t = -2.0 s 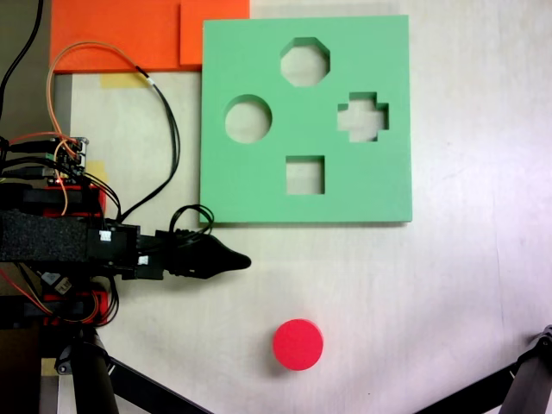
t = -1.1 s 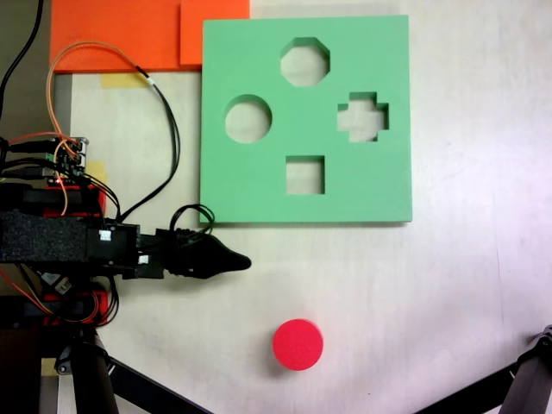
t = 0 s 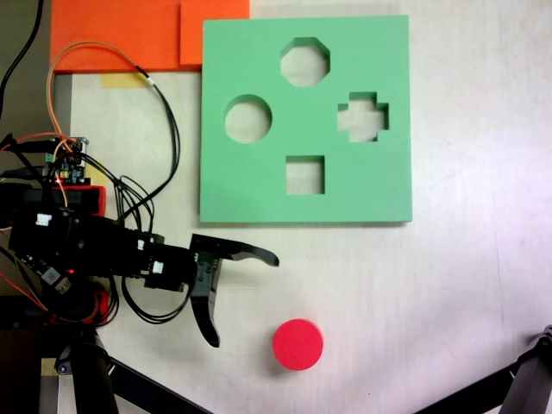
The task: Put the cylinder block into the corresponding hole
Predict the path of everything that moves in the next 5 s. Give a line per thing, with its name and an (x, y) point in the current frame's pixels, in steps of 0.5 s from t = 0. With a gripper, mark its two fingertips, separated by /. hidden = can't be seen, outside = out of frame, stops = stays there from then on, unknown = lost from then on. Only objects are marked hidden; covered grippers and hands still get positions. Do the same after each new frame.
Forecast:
red cylinder block: (298, 344) (298, 344) (313, 337) (330, 336) (349, 343) (357, 346) (363, 349) (392, 358) (411, 359) (415, 363) (418, 360)
gripper: (246, 341)/(265, 265) (285, 360)/(299, 286) (302, 372)/(319, 301) (317, 347)/(326, 311) (326, 375)/(344, 317) (349, 390)/(369, 330) (356, 394)/(376, 334) (370, 380)/(383, 340) (368, 392)/(384, 338) (414, 401)/(427, 345) (423, 396)/(434, 349)

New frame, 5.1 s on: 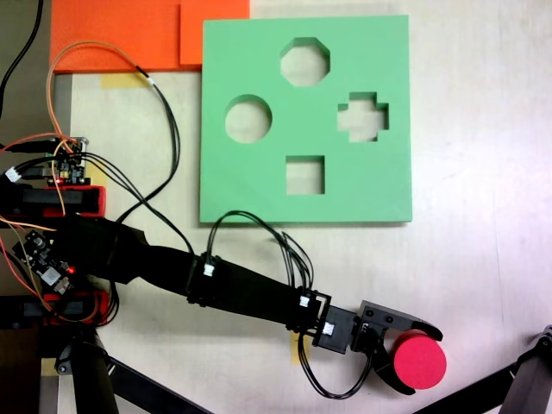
red cylinder block: (418, 360) (401, 310) (356, 208) (297, 112) (257, 123) (251, 110) (247, 105) (241, 109) (242, 107) (248, 108) (247, 109)
gripper: (423, 396)/(434, 349) (412, 366)/(419, 317) (370, 193)/(355, 147) (319, 127)/(290, 96) (286, 135)/(255, 108) (283, 118)/(250, 95) (276, 113)/(242, 91) (270, 114)/(236, 93) (268, 111)/(233, 92) (271, 115)/(237, 97) (273, 127)/(230, 102)

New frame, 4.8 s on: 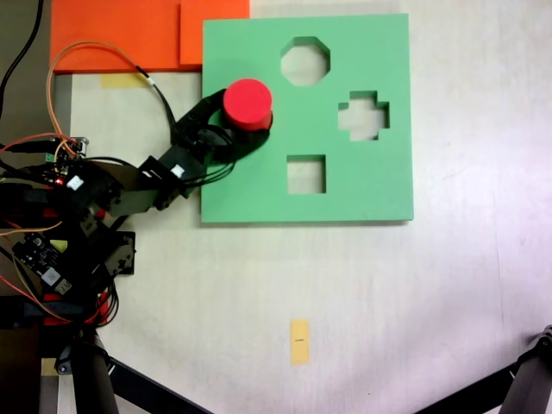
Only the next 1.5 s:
gripper: (271, 117)/(236, 98) (262, 152)/(209, 112) (276, 187)/(276, 170) (259, 236)/(243, 239)

